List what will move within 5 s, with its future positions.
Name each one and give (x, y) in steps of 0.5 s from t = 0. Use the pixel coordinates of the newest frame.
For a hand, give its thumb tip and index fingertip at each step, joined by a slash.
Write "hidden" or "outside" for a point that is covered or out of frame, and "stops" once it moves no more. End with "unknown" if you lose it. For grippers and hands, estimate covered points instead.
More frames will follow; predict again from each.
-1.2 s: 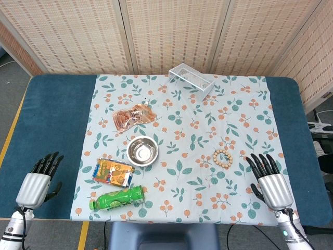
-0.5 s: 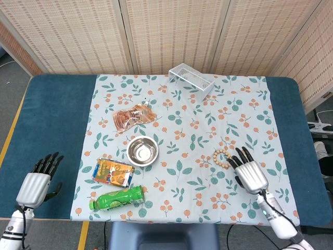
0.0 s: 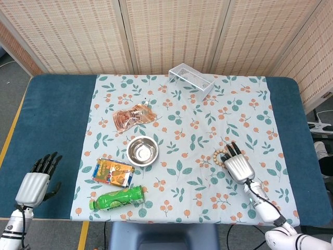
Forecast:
wooden bead bracelet: (223, 158) (223, 158) (219, 157) (211, 157) (209, 158) (207, 163) (202, 169) (201, 170) (203, 170) (202, 173) (198, 177)
left robot hand: (60, 182)/(62, 156) (61, 183)/(63, 156) (62, 184)/(65, 157) (63, 185)/(66, 158) stops
right robot hand: (228, 171)/(222, 157) (226, 167)/(221, 157) (221, 162)/(219, 154) (215, 156)/(211, 154) (212, 153)/(204, 158) (212, 159)/(202, 160) (207, 165)/(198, 169) (205, 166)/(197, 172) (206, 166)/(199, 175) (203, 169)/(199, 182) (201, 174)/(197, 187)

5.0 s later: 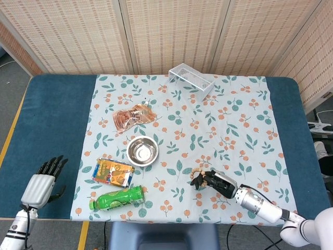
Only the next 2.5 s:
wooden bead bracelet: (198, 177) (194, 185) (192, 186) (196, 181) (203, 167) (210, 152)
right robot hand: (201, 174)/(197, 187) (196, 182)/(193, 197) (195, 184)/(192, 199) (201, 185)/(194, 194) (206, 173)/(200, 178) (212, 159)/(207, 157)

